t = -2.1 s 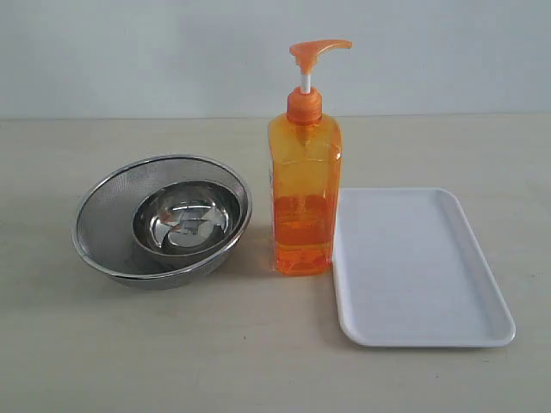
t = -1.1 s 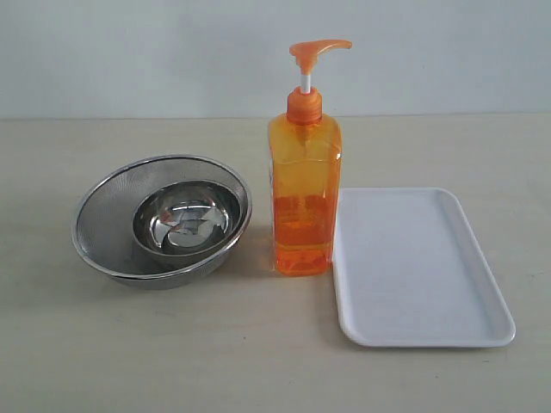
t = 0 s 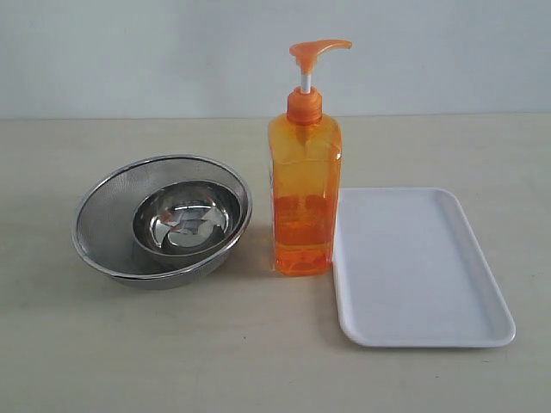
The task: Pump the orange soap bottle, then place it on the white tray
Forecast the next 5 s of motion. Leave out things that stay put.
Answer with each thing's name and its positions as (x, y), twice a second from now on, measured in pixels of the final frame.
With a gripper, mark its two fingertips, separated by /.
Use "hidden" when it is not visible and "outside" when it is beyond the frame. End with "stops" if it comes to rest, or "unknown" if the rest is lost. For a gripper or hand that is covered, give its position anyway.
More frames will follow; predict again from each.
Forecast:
robot's right gripper: outside outside outside outside outside outside outside outside (481, 103)/(495, 101) (324, 177)/(400, 148) (282, 218)/(361, 190)

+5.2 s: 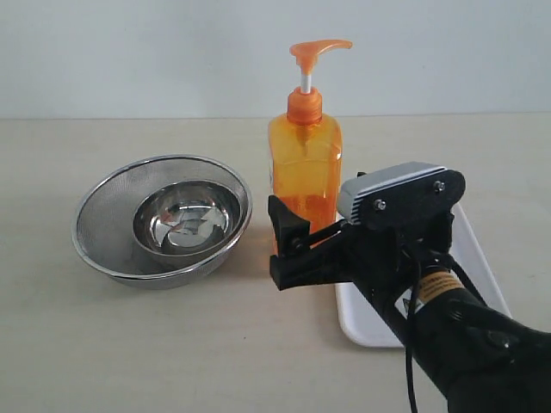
orange soap pump bottle: (305, 179) (305, 179) (305, 179) (305, 179) (308, 178) (306, 177) (302, 176) (288, 176) (271, 176) stops
robot's right gripper: (274, 202)/(353, 179) (270, 201)/(346, 181) (275, 188)/(352, 170) (269, 175)/(345, 161) (269, 171)/(342, 158) (259, 163)/(330, 150) (265, 170)/(319, 158) (252, 178)/(304, 152) (241, 186)/(288, 152) stops

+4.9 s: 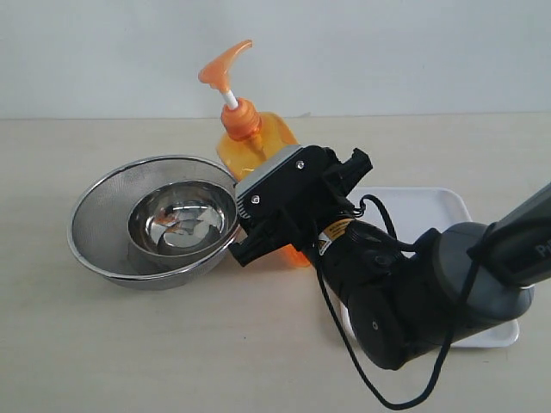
robot's left gripper: outside outside outside (97, 21)/(99, 20) (218, 15)/(219, 14) (265, 39)/(267, 39) (247, 48)/(249, 49) (213, 66)/(215, 67) (182, 52)/(185, 53) (161, 19)/(164, 20) (195, 45)/(198, 46)

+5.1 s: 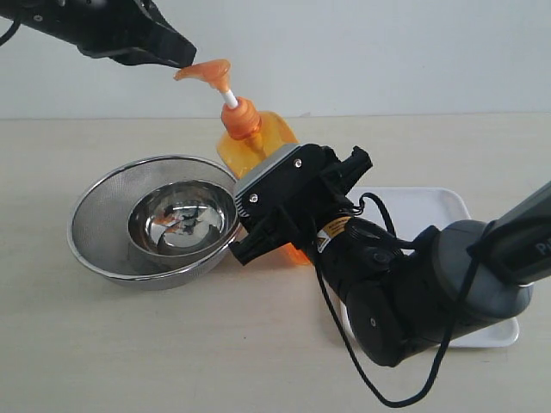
robot's left gripper: (192, 56)/(194, 57) (183, 58)/(186, 59) (200, 44)/(203, 45) (213, 65)/(216, 66) (216, 65)/(219, 66) (216, 70)/(219, 71) (219, 77)/(222, 78) (212, 69)/(215, 70) (158, 16)/(161, 17) (190, 62)/(193, 63) (203, 69)/(206, 70)
robot's right gripper: (243, 186)/(287, 150) (243, 186)/(287, 150) (243, 187)/(286, 150) (243, 188)/(286, 150) (242, 188)/(285, 151) (242, 187)/(285, 151) (244, 186)/(287, 150) (243, 186)/(285, 150) (233, 190)/(275, 153) stops

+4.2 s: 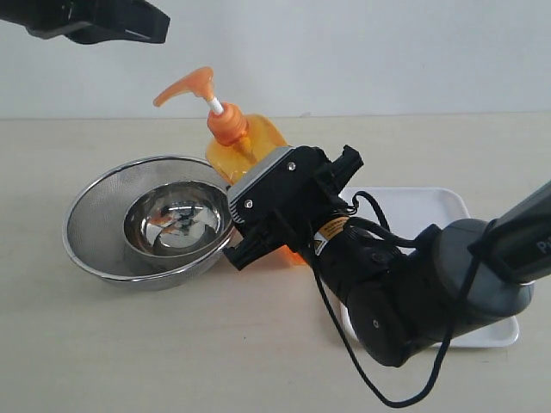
orange soap pump bottle: (263, 177) (264, 177) (266, 176) (269, 175) (272, 175) (272, 175) (271, 175) (270, 175) (274, 175) (280, 177) (282, 178)
robot's left gripper: (167, 31)/(170, 32) (197, 68)/(199, 69) (203, 69)/(206, 70) (208, 73)/(211, 74) (211, 78)/(214, 78) (210, 80)/(213, 81) (195, 87)/(198, 88) outside (5, 50)/(10, 49) outside outside
robot's right gripper: (233, 190)/(275, 153) (233, 190)/(275, 153) (236, 188)/(279, 152) (238, 187)/(281, 152) (240, 186)/(283, 151) (240, 186)/(283, 151) (236, 187)/(279, 152) (233, 187)/(278, 153) (247, 176)/(295, 152) (251, 172)/(302, 156) (246, 175)/(311, 156)

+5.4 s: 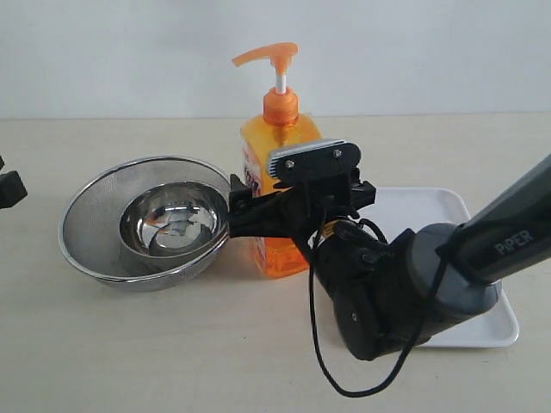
orange soap pump bottle: (282, 180) (329, 159) (376, 137) (424, 116) (422, 146) (420, 176) (421, 182) stops
robot's right gripper: (236, 180)/(311, 163) (245, 176)/(297, 164) (261, 90)/(322, 76) (382, 112)/(450, 106) (382, 174)/(442, 169) (379, 177)/(438, 172) (380, 173)/(437, 168) (385, 173)/(444, 167) (375, 163)/(459, 156) (372, 143)/(458, 137) (374, 154)/(461, 149)

